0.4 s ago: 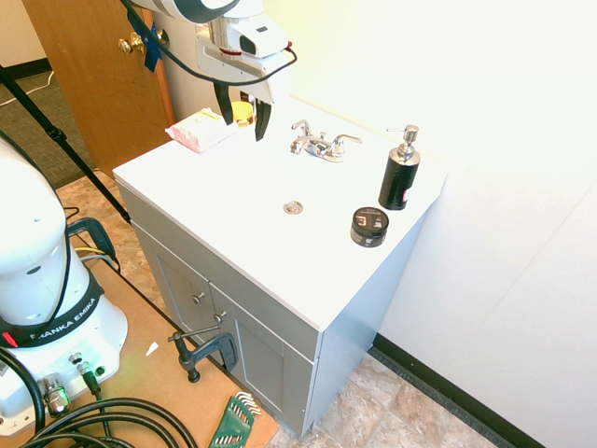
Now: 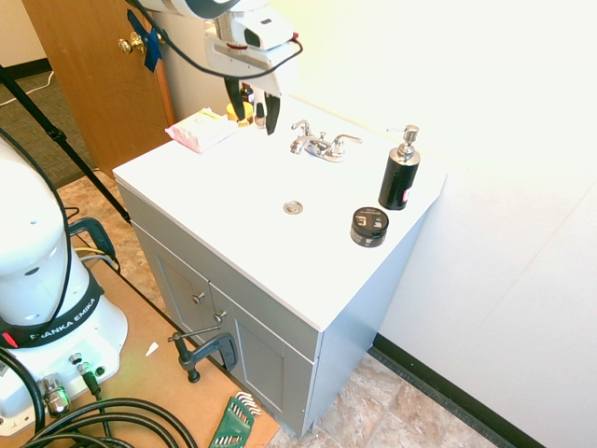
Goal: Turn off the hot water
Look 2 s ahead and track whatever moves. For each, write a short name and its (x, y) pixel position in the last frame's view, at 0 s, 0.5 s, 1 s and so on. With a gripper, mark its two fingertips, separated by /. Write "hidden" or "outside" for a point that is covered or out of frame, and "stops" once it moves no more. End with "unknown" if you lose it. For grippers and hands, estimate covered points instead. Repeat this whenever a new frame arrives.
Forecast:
gripper: (272, 130)/(245, 116) (315, 105)/(292, 103) (326, 124)/(304, 123) (315, 130)/(294, 129) (312, 121)/(291, 119)

